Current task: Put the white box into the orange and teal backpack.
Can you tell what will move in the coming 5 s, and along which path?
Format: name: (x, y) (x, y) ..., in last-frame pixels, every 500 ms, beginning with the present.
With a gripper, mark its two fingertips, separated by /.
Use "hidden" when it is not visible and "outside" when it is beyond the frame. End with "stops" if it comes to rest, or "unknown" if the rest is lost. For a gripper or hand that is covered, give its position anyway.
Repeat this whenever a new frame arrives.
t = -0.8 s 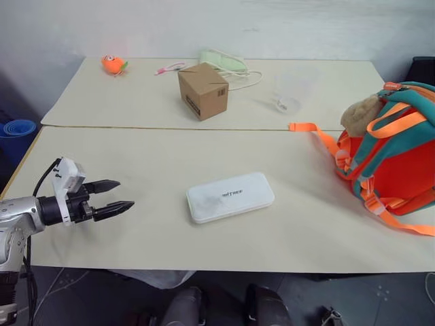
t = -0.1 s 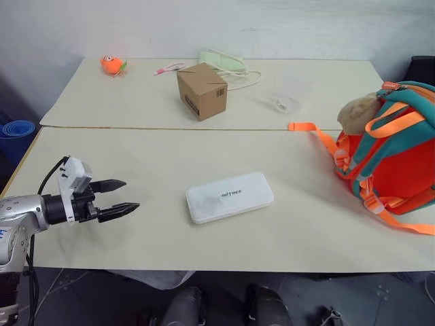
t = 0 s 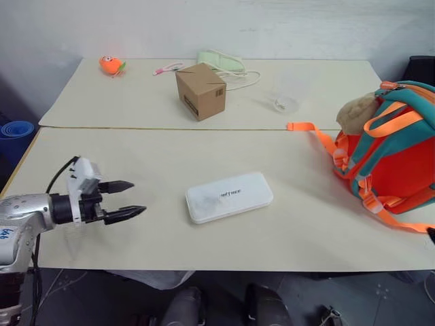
white flat box: (230, 197) (230, 197) (233, 195) (235, 193) (234, 191) (234, 189) (234, 188) (228, 171) (215, 146) (204, 118) (202, 97)
orange and teal backpack: (396, 149) (396, 149) (396, 149) (396, 149) (396, 149) (396, 149) (396, 149) (396, 149) (395, 148) (371, 152) (330, 167)
beige plush zipper charm: (360, 115) (360, 115) (360, 115) (360, 115) (360, 115) (360, 115) (360, 115) (360, 115) (358, 113) (322, 126) (271, 160)
left gripper: (135, 185)/(147, 208) (180, 209)/(181, 213) (189, 201)/(189, 204) (194, 198)/(194, 200) (187, 191)/(191, 195) (198, 190)/(202, 192) (214, 192)/(219, 190) (212, 180)/(216, 176) (199, 159)/(202, 154) (191, 138)/(194, 132) (186, 124)/(189, 118)
right gripper: (428, 228)/(430, 236) (291, 192)/(286, 198) (272, 181)/(269, 185) (276, 181)/(275, 184) (275, 186)/(275, 189) (283, 189)/(280, 192) (295, 191)/(287, 196) (316, 174)/(307, 176) (342, 147)/(332, 146) (325, 163)/(317, 165) (292, 200)/(286, 205)

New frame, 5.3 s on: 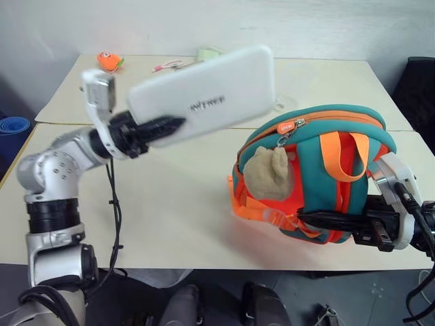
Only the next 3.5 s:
white flat box: (202, 96) (225, 142) hidden hidden hidden hidden hidden hidden
orange and teal backpack: (315, 173) (320, 171) (321, 159) (312, 164) (316, 163) (319, 163) (322, 164) (335, 164)
beige plush zipper charm: (268, 174) (277, 170) (262, 162) (236, 146) (245, 118) (242, 140) (237, 165) (241, 175)
left gripper: (183, 126)/(186, 120) (203, 148)/(207, 156) (266, 151)/(269, 162) (205, 130)/(207, 160) (236, 100)/(250, 134) (239, 127)/(246, 152) (240, 158)/(241, 171) (247, 170)/(246, 179)
right gripper: (301, 211)/(296, 216) (304, 211)/(300, 216) (293, 192)/(288, 196) (293, 200)/(288, 204) (286, 198)/(282, 203) (294, 197)/(289, 202) (303, 196)/(298, 200) (311, 192)/(306, 196)

